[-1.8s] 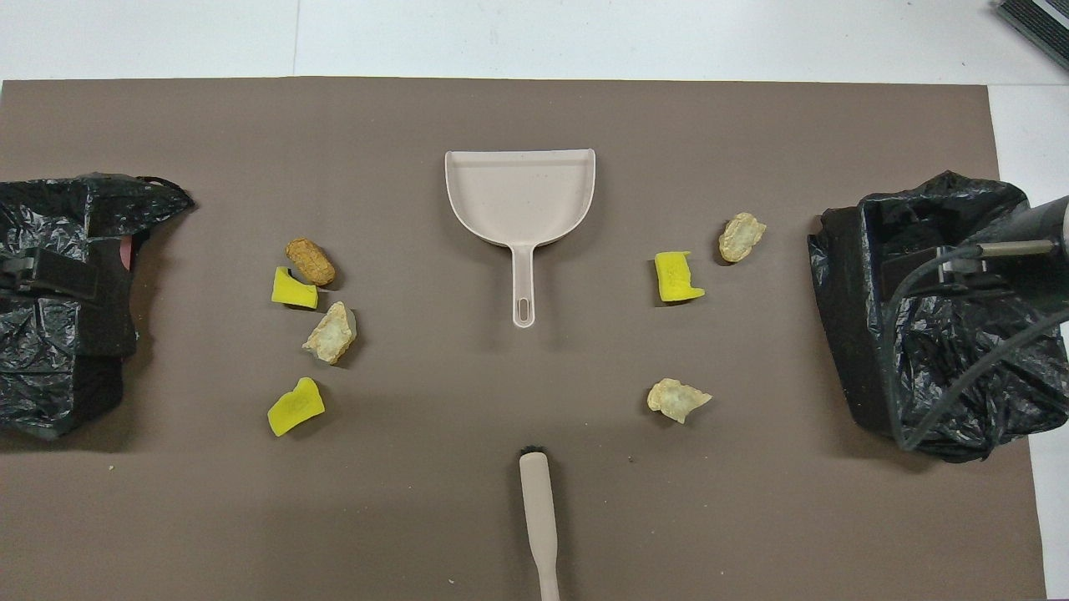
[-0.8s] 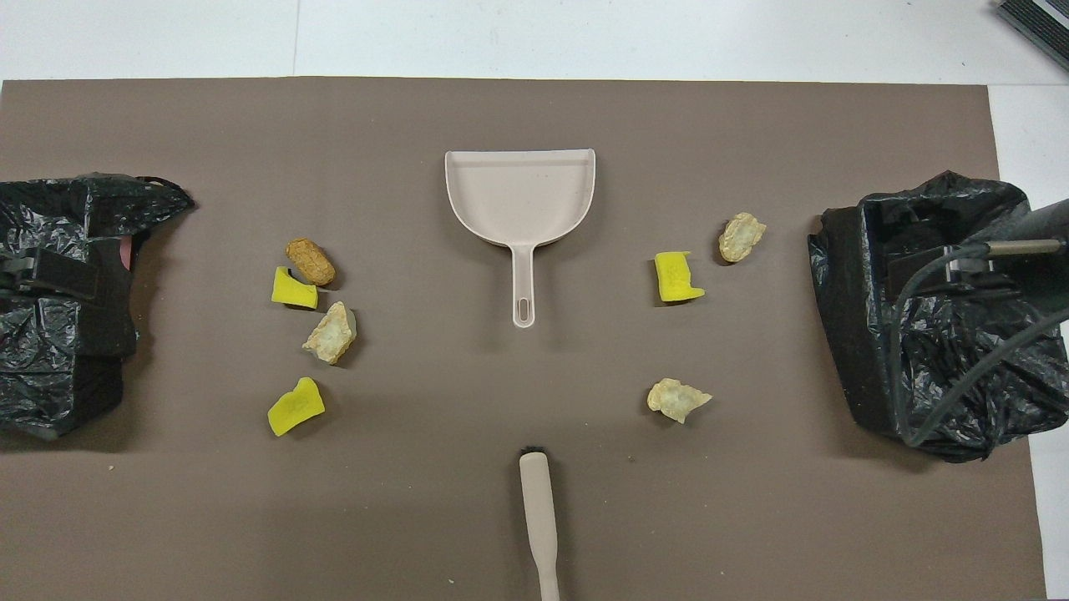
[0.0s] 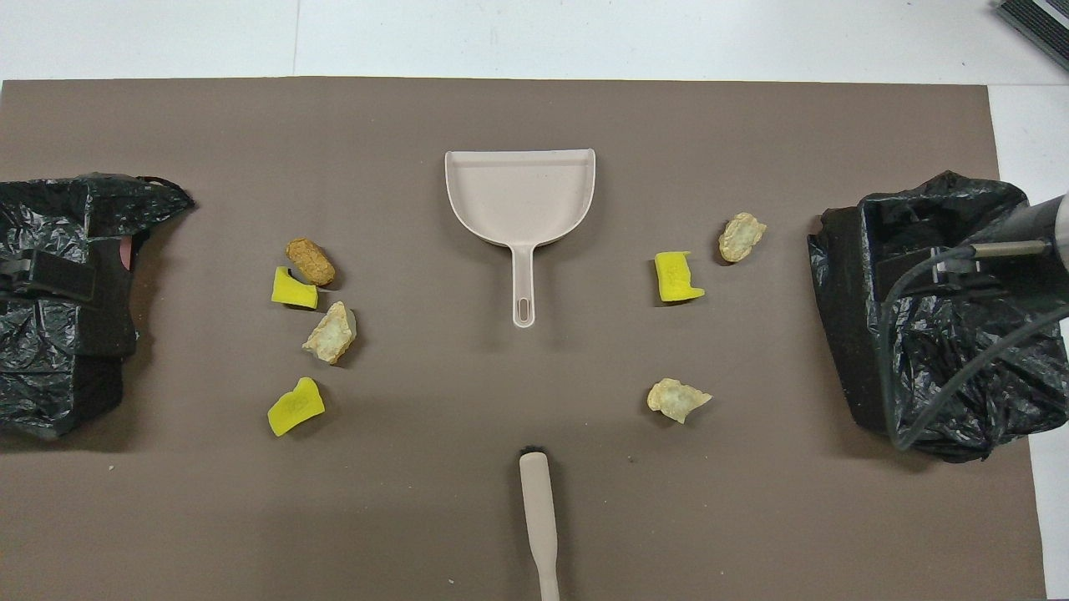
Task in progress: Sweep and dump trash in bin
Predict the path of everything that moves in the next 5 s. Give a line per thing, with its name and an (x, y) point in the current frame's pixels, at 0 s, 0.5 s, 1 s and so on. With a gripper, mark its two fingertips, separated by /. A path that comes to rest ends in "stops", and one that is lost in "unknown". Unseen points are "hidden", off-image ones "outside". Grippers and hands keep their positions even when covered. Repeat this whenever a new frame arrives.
beige dustpan: (519, 217) (519, 217) (519, 217) (519, 217) (519, 217) (519, 217) (520, 216) (535, 214) (536, 196) (518, 230) (511, 267)
robot's left gripper: (89, 298)/outside (90, 301)/outside (201, 343)/(116, 335) (313, 402)/(237, 390) (409, 465)/(337, 453) (495, 533)/(426, 525) (554, 590)/(487, 588) (574, 599)/(507, 599) (583, 587)/(519, 586) (574, 583)/(532, 582) (549, 577)/(531, 578)
robot's right gripper: (975, 289)/(880, 289) (907, 273)/(816, 273) (739, 243)/(657, 239) (615, 229)/(543, 225) (557, 271)/(493, 272) (570, 304)/(508, 307) (565, 307)/(507, 309) (549, 306)/(527, 307) (573, 279)/(551, 283) (595, 275)/(579, 290) (607, 287)/(599, 307)

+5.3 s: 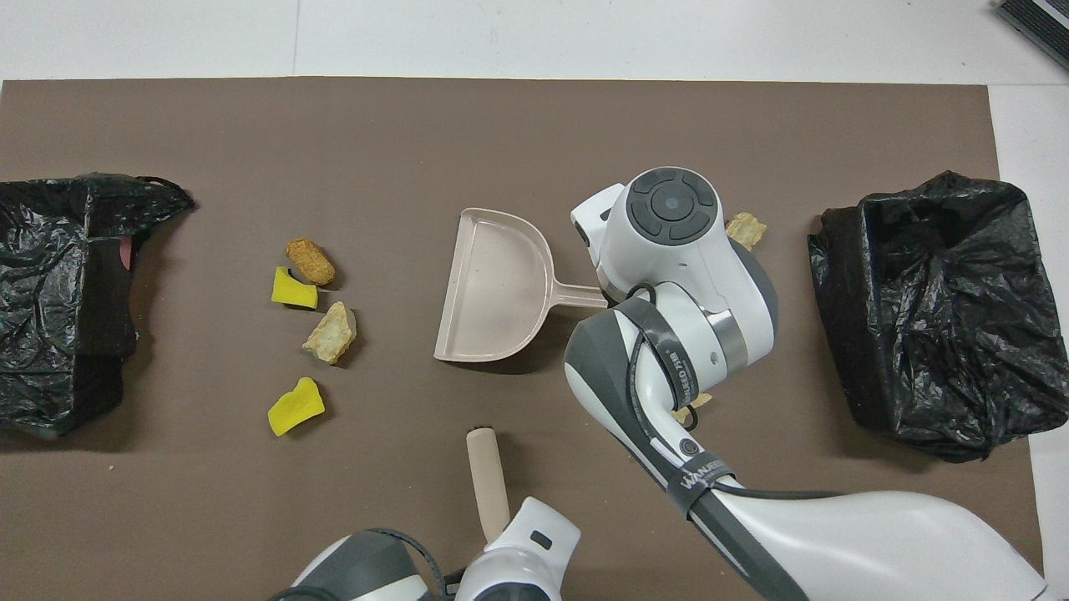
beige dustpan: (516, 290) (508, 304) (507, 304) (506, 306) (504, 308) (504, 311) (504, 315) (503, 323) (506, 324) (512, 322) (517, 318)
beige hand brush: (496, 519) (400, 463) (360, 452) (299, 460) (301, 472) (323, 430) (328, 419) (376, 383) (433, 358) (388, 344) (257, 310)
pale bread chunk: (331, 332) (331, 332) (331, 332) (331, 332) (332, 331) (337, 327) (339, 324) (400, 308) (484, 294) (500, 288) (503, 286)
rounded yellow sponge scrap: (296, 406) (296, 406) (296, 406) hidden (305, 400) (343, 379) (350, 375) (412, 359) (485, 341) (494, 339) (497, 336)
robot's left gripper: (515, 560)/(496, 565) (422, 477)/(405, 487) (368, 452)/(352, 464) (309, 469)/(293, 483) (327, 478)/(312, 492) (347, 438)/(331, 448) (360, 415)/(343, 423) (439, 399)/(422, 403) (468, 378)/(450, 382) (355, 350)/(337, 353) (242, 325)/(223, 328)

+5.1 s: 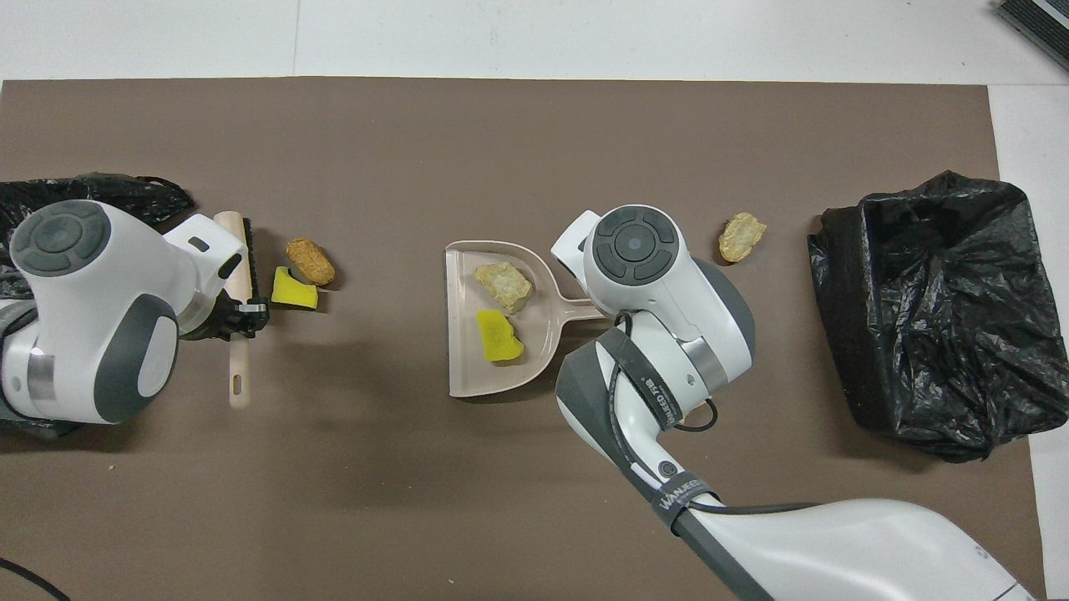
beige dustpan: (518, 317) (522, 311) (523, 310) (529, 306) (538, 303) (543, 306) (544, 307) (553, 302) (616, 265) (748, 244) (900, 267)
beige hand brush: (237, 305) (342, 327) (446, 357) (439, 364) (409, 376) (422, 399) (481, 408) (522, 415) (499, 462) (503, 508) (517, 522)
brown nugget: (311, 260) (393, 272) (491, 291) (515, 298) (524, 294) (529, 297) (532, 300) (542, 298) (605, 261) (734, 240) (885, 264)
small yellow sponge scrap: (294, 289) (383, 308) hidden (473, 341) (452, 345) (455, 348) (487, 353) (539, 349) (595, 316) (717, 302) (866, 329)
pale bread chunk: (503, 285) (509, 280) (513, 278) (527, 270) (535, 268) (540, 271) (541, 273) (550, 269) (616, 230) (748, 206) (900, 227)
rounded yellow sponge scrap: (498, 336) (502, 330) (506, 332) (522, 341) (534, 338) (541, 340) (546, 340) (563, 333) (622, 300) (748, 286) (899, 311)
robot's left gripper: (245, 327)/(226, 330) (342, 346)/(324, 346) (464, 383)/(447, 383) (448, 385)/(430, 388) (418, 406)/(399, 410) (423, 413)/(407, 420) (512, 434)/(496, 441) (546, 420)/(532, 430) (507, 476)/(490, 485) (529, 550)/(510, 552) (525, 557)/(507, 559)
robot's right gripper: (618, 294)/(620, 315) (624, 290)/(625, 310) (625, 289)/(626, 310) (631, 284)/(632, 304) (655, 267)/(657, 288) (642, 275)/(646, 295) (644, 275)/(647, 296) (650, 272)/(653, 292) (715, 238)/(715, 260) (875, 227)/(875, 251) (1055, 257)/(1056, 282)

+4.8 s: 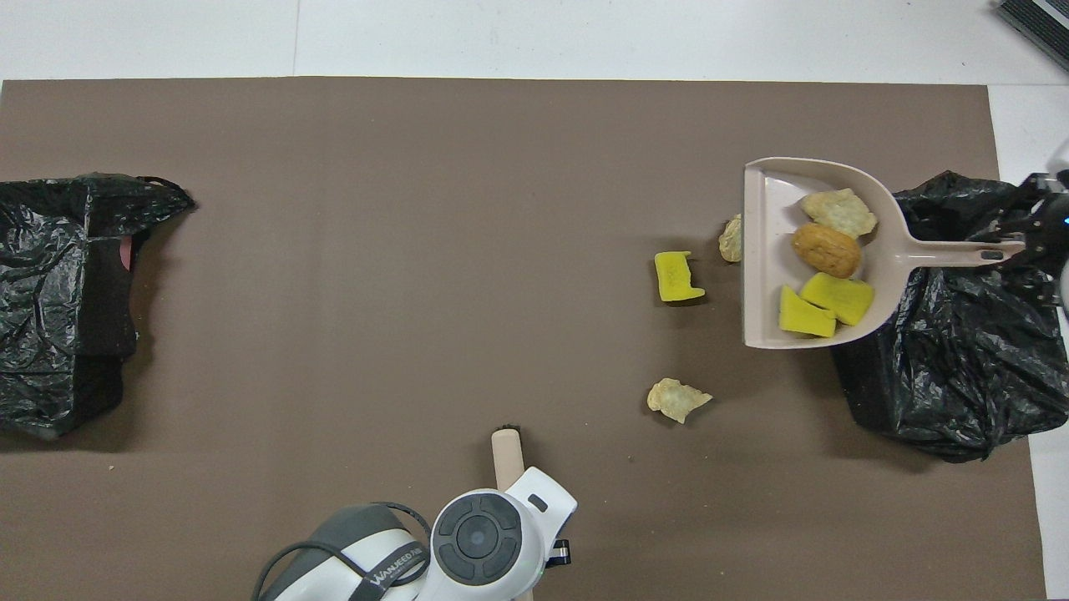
beige dustpan: (840, 252) (976, 285) (1029, 296) (1046, 314) (1056, 306) (1050, 284) (991, 245) (854, 207) (653, 177) (531, 187) (502, 214)
brown nugget: (825, 249) (961, 283) (975, 297) (925, 333) (914, 341) stops
small yellow sponge scrap: (805, 314) (942, 347) (990, 362) (968, 382) (959, 387) stops
pale bread chunk: (839, 212) (978, 245) (1006, 266) (943, 295) (929, 300) stops
rounded yellow sponge scrap: (837, 297) (978, 329) (1023, 338) (1008, 357) (992, 353) (982, 347) stops
robot's left gripper: (531, 557)/(513, 560) (537, 549)/(492, 555) (509, 473)/(447, 490) (422, 387)/(363, 400) (317, 326)/(255, 330) (207, 289)/(140, 289) (113, 277)/(32, 280) (95, 278)/(6, 289) (87, 302)/outside (95, 304)/(4, 313) (117, 305)/(23, 304)
robot's right gripper: (973, 242)/(974, 267) outside outside outside outside outside (1046, 255)/(1027, 281) (814, 272)/(789, 285) (630, 269)/(605, 272) (511, 294)/(488, 294) (493, 302)/(471, 299)

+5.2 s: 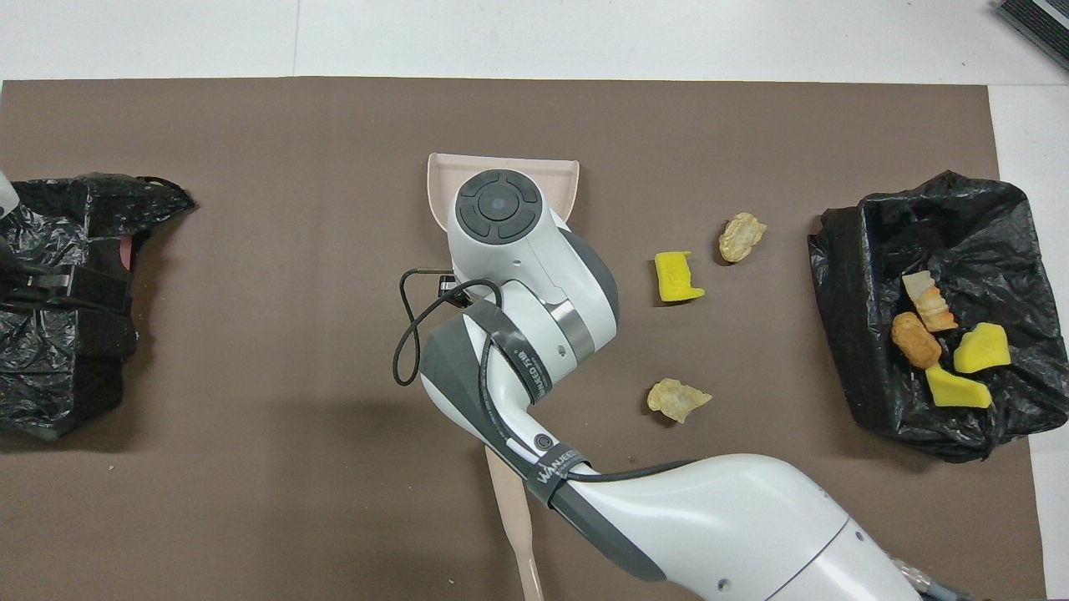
beige dustpan: (501, 222) (500, 223) (499, 224) (499, 224) (499, 224) (499, 224) (499, 224) (499, 224) (499, 223) (489, 219) (462, 210)
beige hand brush: (515, 523) (515, 523) (515, 523) (515, 523) (515, 523) (515, 523) (515, 523) (515, 523) (535, 514) (607, 490) (702, 470)
robot's left gripper: (117, 305)/(23, 304) (115, 305)/(21, 304) (121, 306)/(29, 304) (195, 298)/(109, 288) (311, 288)/(234, 275) (435, 293)/(366, 284) (496, 290)/(431, 286) (517, 283)/(456, 282) (506, 288)/(479, 287) (489, 285)/(468, 284) (418, 270)/(399, 262)
robot's right gripper: (500, 306)/(479, 305) (511, 307)/(470, 305) (542, 337)/(481, 339) (579, 464)/(507, 476) (581, 547)/(515, 566) (558, 581)/outside (559, 587)/outside (545, 591)/(526, 598) (547, 584)/(529, 588) (611, 563)/(592, 562) (683, 539)/(665, 532)

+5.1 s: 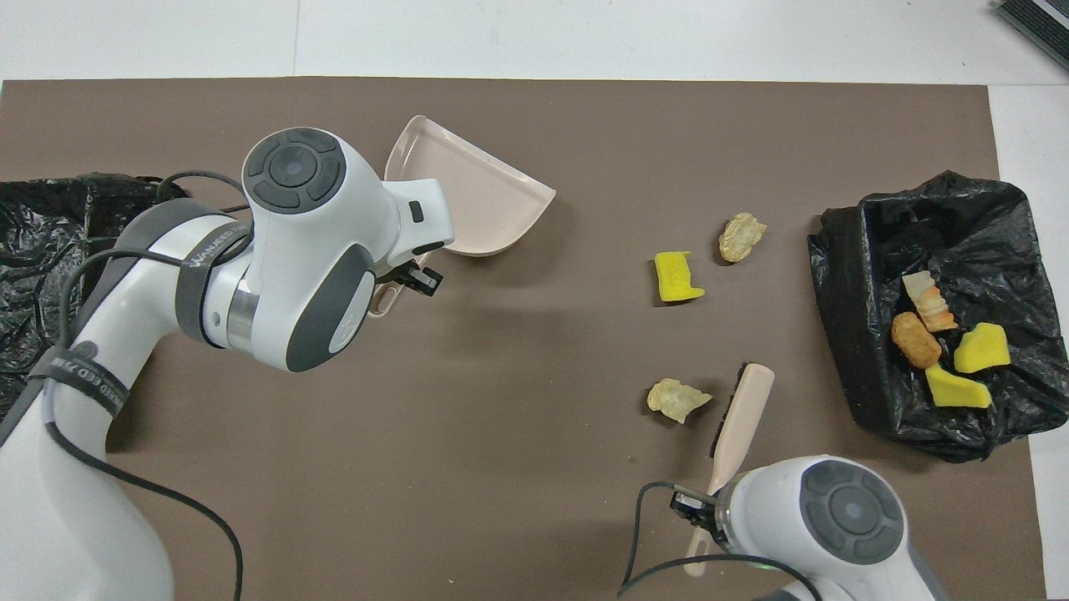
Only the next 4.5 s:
beige dustpan: (454, 207) (444, 274) (469, 337) (484, 368) (483, 367) (483, 365) (485, 359) (488, 348) stops
beige hand brush: (728, 464) (714, 481) (690, 460) (632, 451) (602, 447) (606, 425) (712, 343) (769, 297) (781, 285) (706, 317)
pale crumpled chip: (676, 399) (676, 399) (670, 401) (607, 394) (548, 399) (501, 401) (502, 394) (507, 384) stops
rectangular yellow sponge scrap: (676, 277) (676, 277) (676, 277) (676, 277) (676, 277) (676, 277) (676, 277) (676, 277) (676, 277) (638, 292)
pale oval ridged chip: (742, 237) (742, 237) (742, 237) (742, 237) (742, 237) (742, 237) (742, 237) (742, 237) (735, 246) (672, 277)
robot's left gripper: (411, 277)/(392, 266) (382, 345)/(366, 329) (396, 399)/(387, 379) (402, 403)/(397, 382) (403, 398)/(398, 378) (403, 396)/(398, 375) (405, 392)/(398, 372) (409, 387)/(402, 367) (415, 379)/(408, 359) (415, 378)/(408, 358)
robot's right gripper: (710, 524)/(692, 516) (695, 536)/(677, 527) (659, 505)/(643, 497) (620, 508)/(603, 503) (568, 543)/(550, 545) (617, 475)/(599, 476) (734, 388)/(716, 390) (817, 331)/(799, 336) (814, 326)/(797, 331) (735, 360)/(719, 365)

